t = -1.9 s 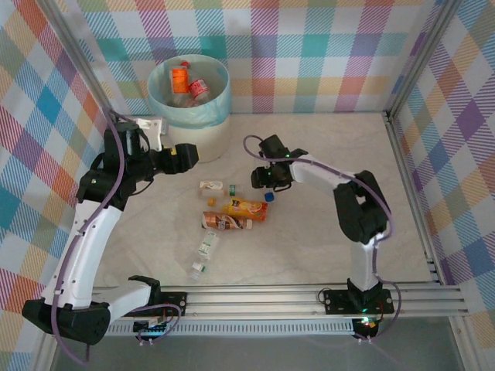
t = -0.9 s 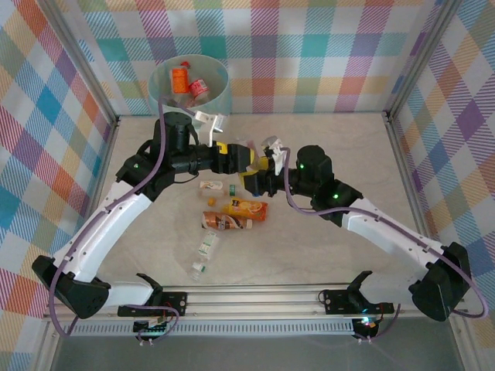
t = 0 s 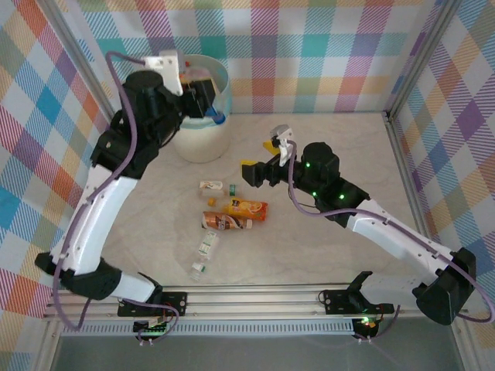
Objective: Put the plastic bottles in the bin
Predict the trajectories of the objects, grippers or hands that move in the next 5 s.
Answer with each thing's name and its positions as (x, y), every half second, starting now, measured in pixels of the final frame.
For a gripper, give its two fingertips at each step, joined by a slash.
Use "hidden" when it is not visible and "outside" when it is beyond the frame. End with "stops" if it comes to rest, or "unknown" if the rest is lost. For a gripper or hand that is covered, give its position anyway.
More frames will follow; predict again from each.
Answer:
clear bottle with blue label and blue cap: (204, 94) (201, 96) (200, 97) (198, 97) (194, 97) stops
bottle with yellow label and yellow cap: (240, 208) (240, 208) (240, 208) (240, 208) (240, 208) (240, 208) (240, 208) (240, 208) (240, 206) (250, 194) (238, 185)
robot's left gripper: (191, 82)/(208, 81) (180, 52)/(201, 50) (174, 71)/(201, 65) (187, 89)/(207, 86) (186, 94)/(204, 87) (173, 79)/(195, 67) (173, 121)/(197, 117) (169, 172)/(193, 171) (165, 174)/(190, 173) (171, 159)/(193, 156) (202, 154)/(215, 149)
robot's right gripper: (241, 162)/(263, 145) (238, 149)/(261, 131) (235, 154)/(258, 137) (231, 159)/(253, 143) (227, 159)/(248, 143) (228, 165)/(249, 147) (240, 199)/(252, 177) (252, 223)/(260, 203) (256, 218)/(261, 206) (262, 212)/(269, 199) (246, 207)/(251, 193)

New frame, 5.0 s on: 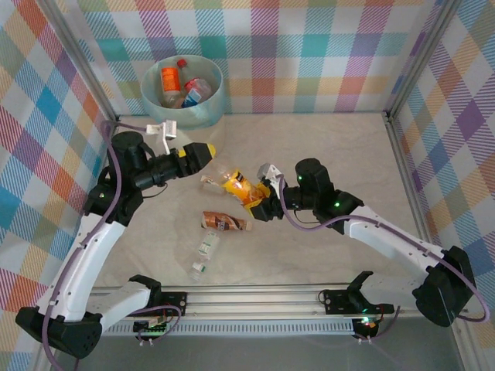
clear bottle with blue label and blue cap: (193, 97) (193, 97) (193, 97) (193, 97) (191, 100) (189, 104) (191, 103) (200, 99) (207, 95) (203, 93) (203, 93)
bottle with yellow label and yellow cap: (238, 185) (234, 185) (201, 137) (168, 89) (170, 91) (172, 93) (173, 93) (178, 96) (183, 98) (186, 102) (186, 102)
cola bottle with red label and red cap: (192, 83) (192, 83) (192, 83) (192, 83) (199, 81) (205, 79) (203, 78) (196, 76) (192, 73) stops
bottle with bright orange label: (171, 86) (171, 86) (171, 86) (171, 86) hidden hidden hidden (161, 97) (163, 96) (162, 93) (162, 93)
robot's left gripper: (202, 154)/(215, 149) (212, 156)/(216, 155) (157, 76)/(166, 74) (148, 57)/(157, 55) (160, 65)/(169, 64) (168, 68)/(176, 69) (169, 66)/(177, 66) (165, 71)/(173, 69) (175, 86)/(182, 84) (186, 91)/(193, 90) (181, 96)/(195, 93)
robot's right gripper: (246, 207)/(251, 193) (242, 209)/(247, 194) (239, 180)/(258, 162) (221, 168)/(240, 152) (220, 175)/(239, 159) (215, 174)/(234, 160) (214, 177)/(233, 165) (214, 177)/(233, 166) (216, 178)/(235, 167) stops

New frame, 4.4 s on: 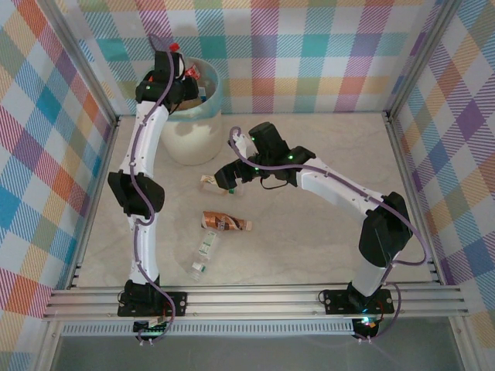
brown coffee bottle: (226, 222) (226, 222) (226, 222) (226, 222) (226, 222) (226, 222) (226, 221) (228, 218) (233, 205) (226, 188) (224, 184)
robot's left gripper: (185, 91)/(192, 90) (184, 93)/(194, 90) (151, 81)/(172, 76) (156, 157)/(175, 154) (152, 179)/(172, 175) (149, 168)/(169, 165) (147, 164)/(167, 160) (145, 160)/(165, 156) (157, 150)/(180, 144) (199, 157)/(217, 154) (204, 160)/(220, 159)
robot's right gripper: (216, 179)/(236, 168) (217, 181)/(236, 170) (218, 181)/(237, 169) (223, 204)/(235, 188) (230, 230)/(236, 216) (233, 231)/(237, 220) (236, 232)/(240, 221) (243, 232)/(245, 224) (244, 220)/(248, 211) (231, 201)/(235, 193) (230, 202)/(235, 194)

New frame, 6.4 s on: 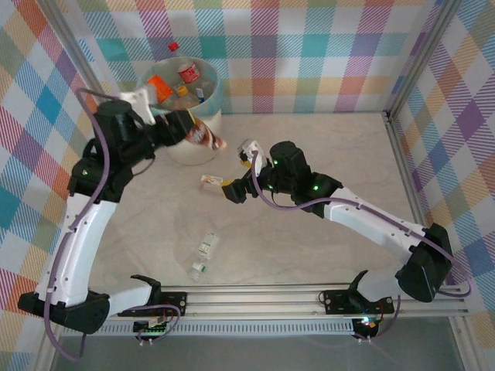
brown coffee bottle: (200, 133) (164, 75) (159, 67) (162, 80) (161, 79) (159, 78) (163, 88) stops
bottle with bright orange label: (162, 93) (162, 95) (164, 100) (165, 100) (165, 100) (164, 100) (166, 101) (170, 103) stops
robot's left gripper: (175, 119)/(189, 114) (139, 64)/(153, 54) (135, 58)/(148, 49) (140, 74)/(161, 62) (138, 73)/(158, 63) (128, 48)/(131, 45) (151, 67)/(153, 66) (157, 79)/(161, 77) (137, 68)/(150, 62) (142, 148)/(161, 141) (138, 159)/(158, 153)
robot's right gripper: (222, 185)/(240, 164) (211, 172)/(230, 151) (205, 170)/(224, 151) (202, 173)/(221, 155) (202, 174)/(220, 156) (202, 174)/(219, 156) (201, 178)/(219, 162) (202, 181)/(219, 166) (214, 183)/(229, 165) (223, 199)/(235, 182) (230, 201)/(235, 194)

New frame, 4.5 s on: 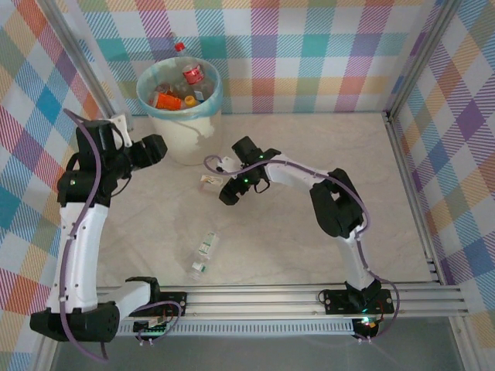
clear bottle with beige label and green neck band: (220, 185) (221, 181) (222, 177) (219, 175) (215, 175) (194, 126) (160, 65) (171, 80) (169, 77) (169, 78) (172, 90)
robot's left gripper: (142, 149)/(161, 142) (138, 159)/(158, 153) (144, 156)/(166, 145) (184, 157)/(198, 144) (202, 161)/(212, 156) (171, 108)/(184, 102) (131, 44)/(146, 36) (145, 70)/(167, 61) (132, 61)/(149, 53) (133, 60)/(145, 47) (140, 76)/(151, 66)
robot's right gripper: (223, 199)/(235, 183) (230, 201)/(235, 194) (238, 200)/(242, 194) (231, 197)/(234, 189) (229, 199)/(232, 189) (228, 191)/(244, 170) (219, 181)/(236, 162) (215, 180)/(231, 161) (214, 182)/(229, 163) (214, 186)/(229, 168) (213, 188)/(228, 172)

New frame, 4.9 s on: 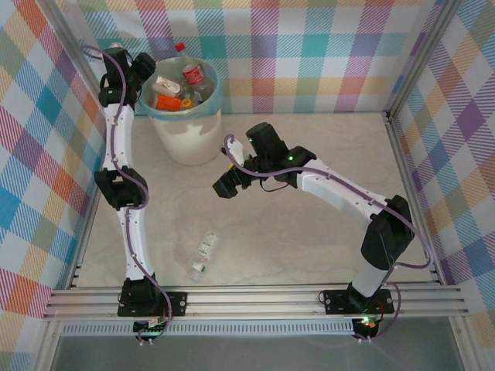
clear bottle with white and green label: (203, 254) (203, 254) (203, 254) (203, 254) (203, 254) (203, 254) (204, 255) (204, 255) (191, 213) (170, 143) (149, 79)
cola bottle with red label and red cap: (193, 73) (187, 76) (182, 78) stops
robot's left gripper: (139, 72)/(150, 61) (136, 85)/(150, 76) (136, 90)/(153, 76) (119, 97)/(138, 82) (153, 165)/(178, 163) (199, 217)/(220, 230) (204, 233)/(224, 246) (208, 238)/(225, 248) (207, 231)/(222, 238) (186, 132)/(205, 135) (124, 61)/(140, 50)
robot's right gripper: (214, 188)/(228, 171) (213, 190)/(227, 175) (208, 207)/(224, 190) (203, 236)/(213, 213) (227, 237)/(247, 223) (245, 229)/(268, 215) (254, 230)/(277, 215) (257, 229)/(281, 215) (257, 229)/(280, 215) (240, 208)/(263, 191) (209, 198)/(231, 179)

